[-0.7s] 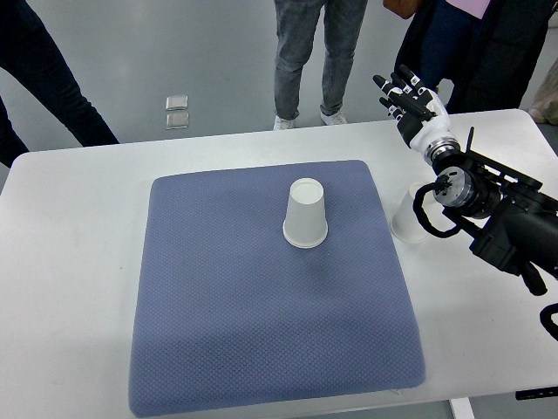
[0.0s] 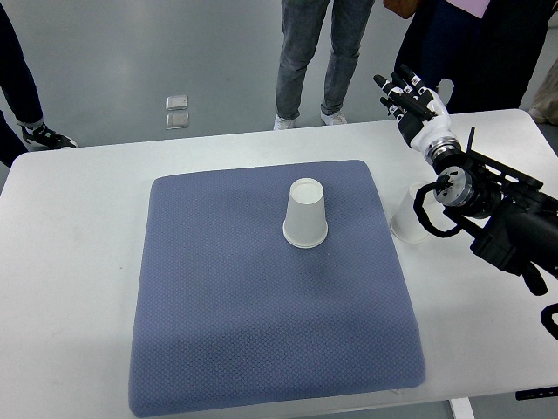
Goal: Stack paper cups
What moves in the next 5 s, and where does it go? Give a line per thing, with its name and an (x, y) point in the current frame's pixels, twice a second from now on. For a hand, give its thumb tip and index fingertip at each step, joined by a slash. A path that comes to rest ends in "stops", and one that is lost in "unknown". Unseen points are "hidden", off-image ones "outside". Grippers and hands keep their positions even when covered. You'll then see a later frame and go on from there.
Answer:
white and black robot hand: (376, 79)/(402, 67) (376, 76)/(403, 65) (386, 57)/(415, 41) (408, 60)/(422, 16) (416, 131)/(389, 71) (420, 191)/(370, 140) (435, 208)/(384, 168) (442, 214)/(392, 177) (433, 221)/(387, 187) (426, 225)/(390, 200) (420, 221)/(396, 206)

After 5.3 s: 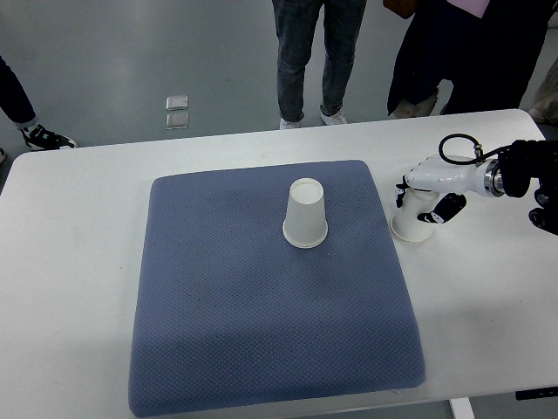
white paper cup: (415, 211) (416, 170) (394, 132) (339, 139) (305, 166) (303, 172) (302, 184) (307, 196) (305, 208) stops
white and black robot hand: (418, 217)/(398, 205) (421, 174)/(400, 162) (399, 135)/(375, 124) (346, 141)/(320, 132) (310, 168)/(284, 161) (308, 176)/(282, 168) (306, 187)/(282, 179) (315, 192)/(265, 168) (319, 180)/(264, 146) (334, 119)/(306, 78) (350, 58)/(348, 10)

